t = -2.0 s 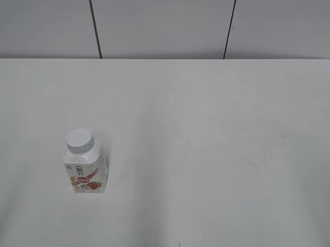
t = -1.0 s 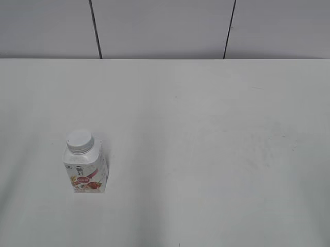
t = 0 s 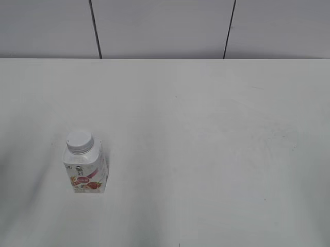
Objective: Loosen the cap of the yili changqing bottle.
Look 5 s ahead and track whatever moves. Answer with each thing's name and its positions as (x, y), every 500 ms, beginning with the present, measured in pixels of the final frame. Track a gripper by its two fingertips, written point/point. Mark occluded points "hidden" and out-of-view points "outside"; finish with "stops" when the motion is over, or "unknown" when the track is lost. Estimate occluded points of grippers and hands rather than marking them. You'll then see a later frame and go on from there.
robot's left gripper: outside outside/(10, 144) (20, 142)/(46, 158) (44, 160)/(65, 183) (29, 160)/(51, 180) (23, 174)/(40, 199) (29, 162)/(37, 183) (41, 148)/(44, 169) (62, 155)/(60, 179) (73, 157)/(69, 180) (93, 164)/(88, 187)

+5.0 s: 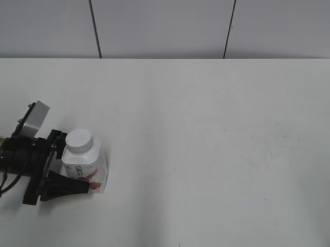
white yogurt bottle: (86, 164) (86, 164) (86, 163) (102, 157) (139, 142) (160, 140) (162, 142) stops
white bottle cap: (79, 140) (79, 140) (81, 138) (98, 133) (137, 119) (158, 117) (161, 120) stops
robot's left gripper: (94, 163)/(88, 186) (98, 164)/(93, 188) (100, 164)/(95, 185) (109, 162)/(107, 177) (156, 137)/(155, 153) (175, 139)/(175, 154) (173, 143)/(173, 157) (173, 143)/(174, 157) (173, 139)/(175, 155) (173, 141)/(174, 157) (173, 142)/(174, 158)

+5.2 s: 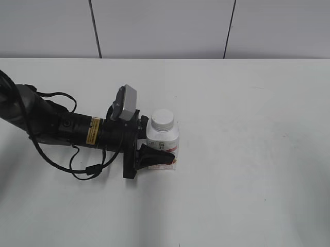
robot's right gripper: outside outside (320, 96)/outside (310, 84)/outside (257, 67)/(282, 73) (187, 82)/(216, 90) (167, 97)/(197, 105) (156, 106)/(186, 113) (148, 111)/(178, 117) (146, 114)/(176, 119) (146, 117)/(175, 122)

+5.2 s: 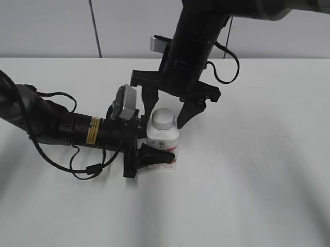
white bottle cap: (163, 118) (164, 118) (165, 118) (166, 118) (163, 118) (163, 118) (162, 119) (162, 119) (160, 118) (159, 111) (161, 97)
robot's right gripper: (146, 121)/(176, 125) (149, 122)/(178, 125) (152, 122)/(174, 125) (154, 125)/(174, 124) (159, 130)/(170, 119) (166, 132)/(164, 117) (169, 132)/(161, 116) (167, 132)/(159, 117) (167, 131)/(158, 116) (166, 126)/(158, 111) (165, 111)/(161, 96)

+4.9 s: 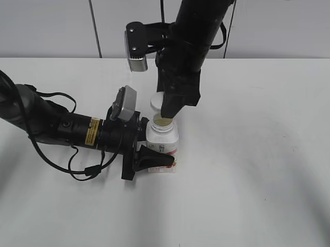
white bottle cap: (161, 102) (182, 81) (239, 67) (280, 90) (291, 139) (291, 139) (288, 138) stops
robot's left gripper: (174, 144)/(174, 161) (174, 144)/(174, 161) (174, 144)/(174, 161) (174, 144)/(174, 161) (174, 144)/(174, 161) (174, 144)/(174, 161) (174, 144)/(174, 161) (176, 138)/(176, 159) (176, 118)/(175, 142) (123, 58)/(139, 74) (43, 78)/(71, 82)
robot's right gripper: (166, 115)/(161, 99) (171, 94)/(175, 81) (236, 73)/(248, 69) (278, 93)/(293, 93) (281, 142)/(297, 142) (282, 142)/(298, 142) (282, 121)/(305, 121) (292, 82)/(317, 82) (299, 65)/(324, 67) (308, 52)/outside (324, 37)/outside

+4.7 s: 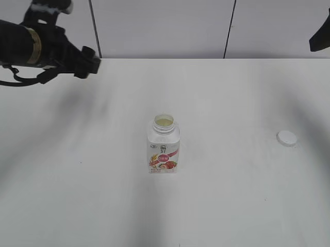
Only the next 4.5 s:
robot's left gripper: (71, 52)/(95, 61) (46, 82)/(75, 85) outside/(21, 90) outside outside stops
robot's right gripper: (314, 47)/outside (325, 45)/outside outside outside stops

